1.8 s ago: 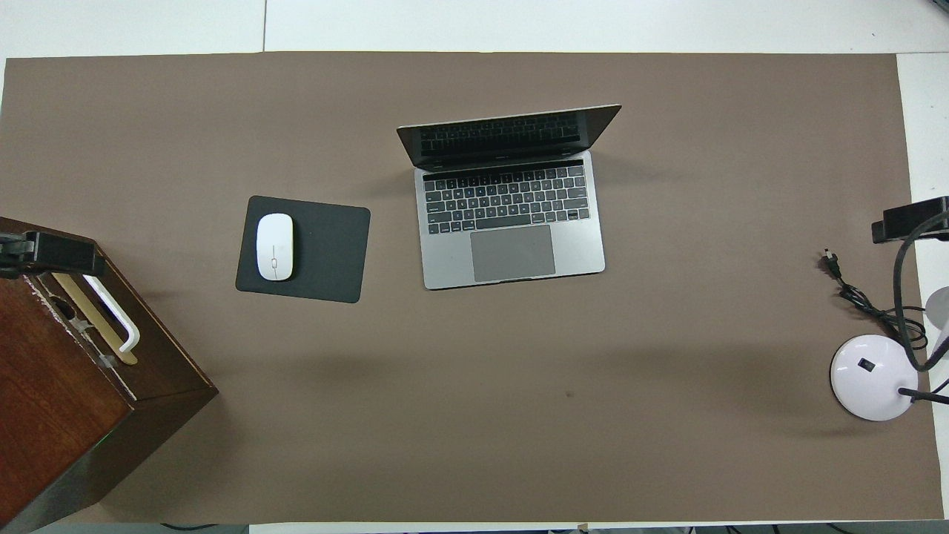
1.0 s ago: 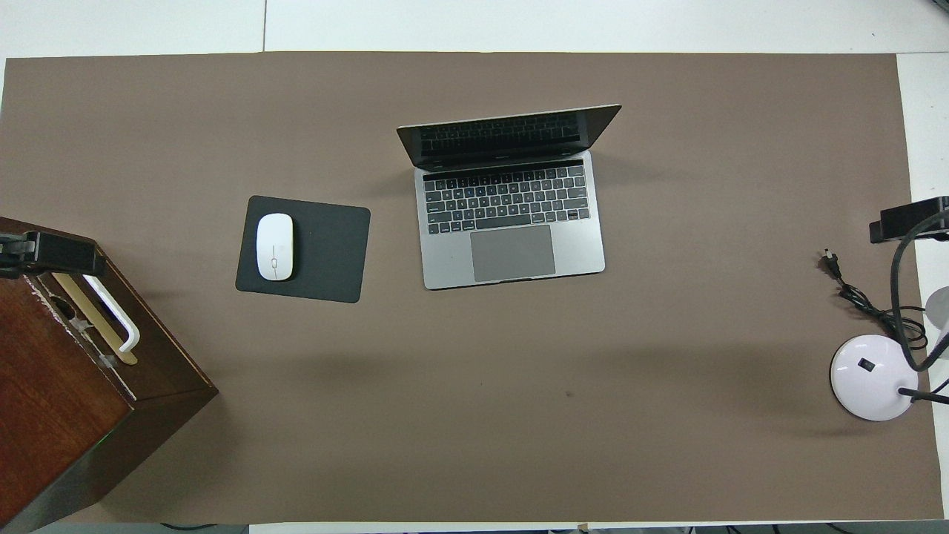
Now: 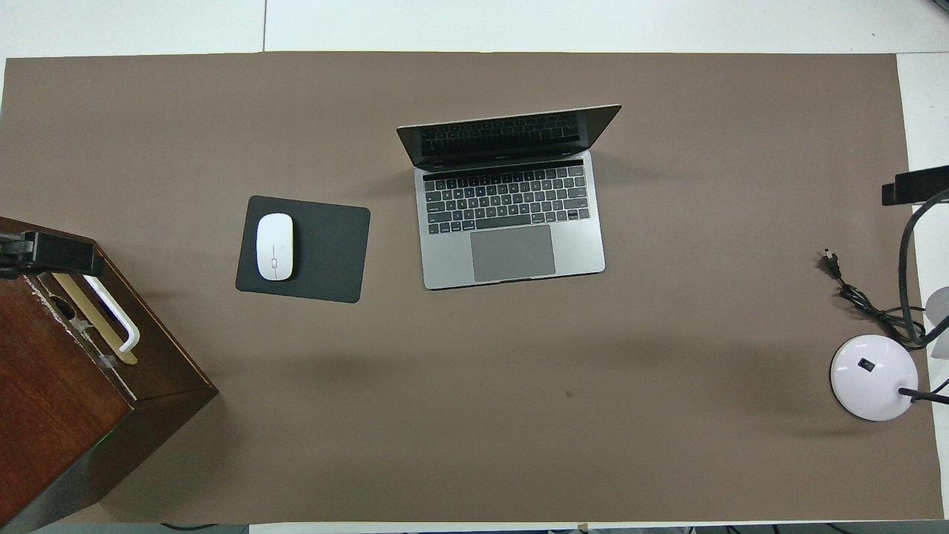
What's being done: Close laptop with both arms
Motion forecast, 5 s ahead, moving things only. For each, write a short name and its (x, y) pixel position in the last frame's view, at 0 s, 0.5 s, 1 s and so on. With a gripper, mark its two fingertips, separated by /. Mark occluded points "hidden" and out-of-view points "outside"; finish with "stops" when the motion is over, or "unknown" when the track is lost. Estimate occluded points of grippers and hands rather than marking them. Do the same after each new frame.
robot's left gripper: (93, 265)/(12, 268) (92, 265)/(12, 269) (86, 267)/(20, 270) (73, 266)/(72, 267) (183, 251)/(183, 251) (281, 270)/(281, 270) (360, 288)/(360, 288) (410, 288)/(409, 288) (423, 287)/(423, 287) (431, 276)/(430, 276) (435, 273)/(435, 273)
robot's right gripper: outside/(889, 192) (912, 49)/(821, 43) (774, 26)/(698, 9) (694, 36)/(662, 26) (657, 33)/(656, 33) (634, 42)/(634, 41) (593, 56)/(593, 55) (593, 48)/(592, 47) (582, 32)/(581, 31) (551, 24)/(550, 23) (537, 20)/(536, 20)

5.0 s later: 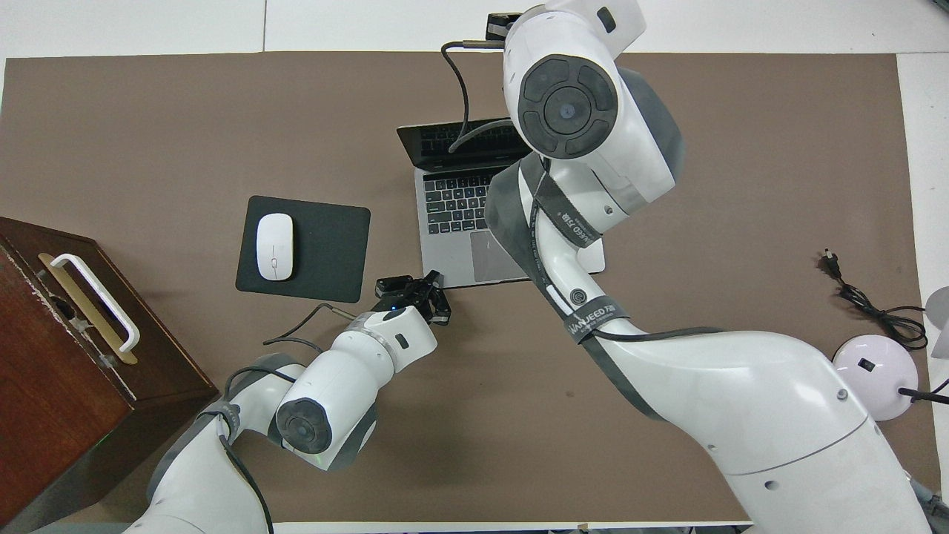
silver laptop: (509, 197) (509, 197) (509, 197) (509, 197) (509, 197) (509, 201) (511, 207) (512, 214) stops
robot's right gripper: (537, 21)/(536, 20) (522, 26)/(521, 26) (507, 36)/(506, 36) (499, 44)/(499, 44) (494, 53)/(494, 53) (478, 80)/(477, 80) (460, 109)/(460, 109) (464, 122)/(464, 122) (490, 149)/(489, 148) (501, 161)/(501, 161) (499, 178)/(498, 178)

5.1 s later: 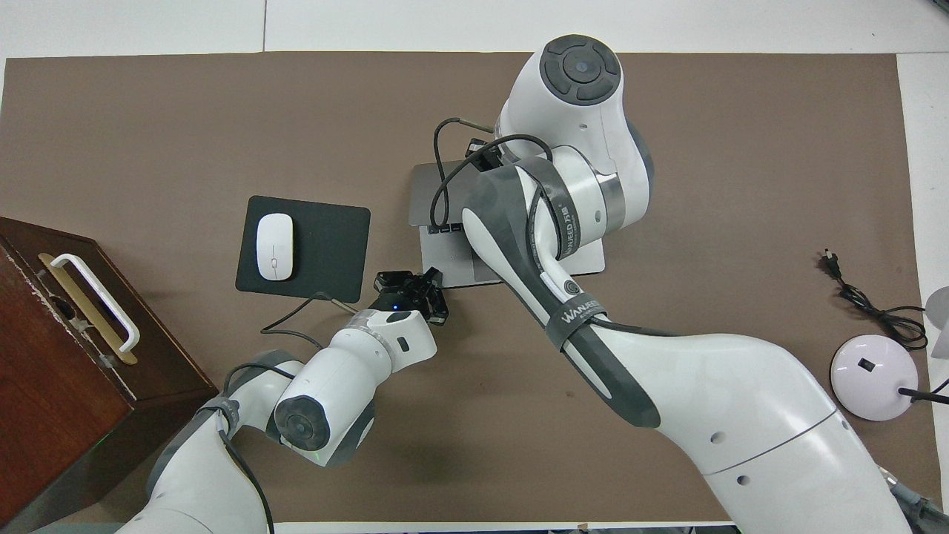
robot's left gripper: (434, 269)/(433, 269) (434, 269)/(433, 269) (434, 269)/(433, 269) (434, 269)/(433, 269) (434, 269)/(433, 269) (433, 269)/(433, 269) (433, 269)/(433, 269) (431, 267)/(430, 267) (425, 267)/(425, 267) (402, 280)/(401, 280) (362, 294)/(361, 294)
robot's right gripper: (499, 181)/(498, 181) (504, 195)/(504, 195) (506, 210)/(505, 210) (509, 228)/(508, 228) (507, 233)/(506, 233) (507, 233)/(506, 233) (508, 235)/(508, 234) (517, 240)/(516, 240) (627, 204)/(623, 203) (782, 144)/(717, 154) (898, 105)/(810, 124)

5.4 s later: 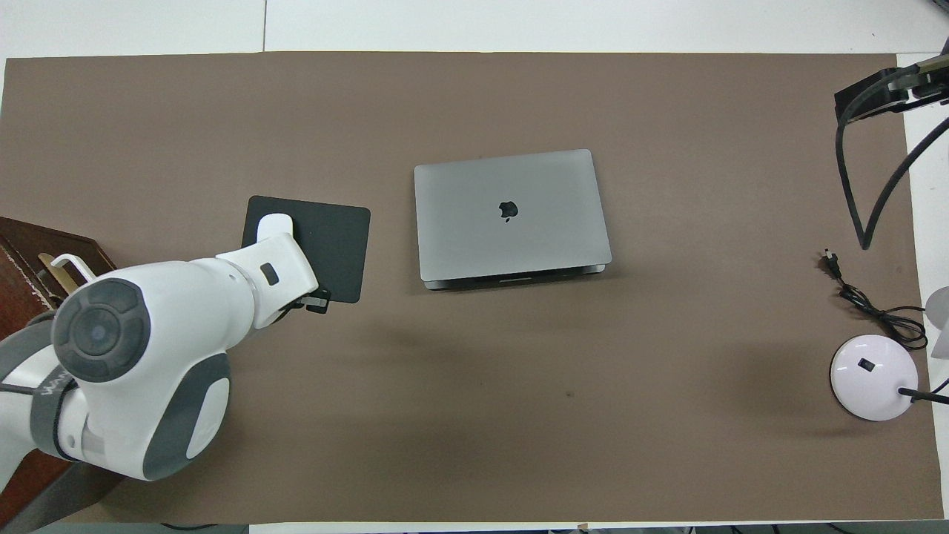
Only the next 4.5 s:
robot's left gripper: (307, 278)/(306, 278) (202, 248)/(201, 248) (105, 240)/(104, 240) (66, 234)/(15, 233) (82, 226)/(1, 223) (91, 226)/(10, 229) (95, 230)/(15, 233) stops
robot's right gripper: (939, 94)/(844, 114) outside/(883, 163) outside/(894, 201) outside/(890, 203) outside/(887, 203) outside/(877, 205) outside/(876, 214) outside/(874, 224) stops

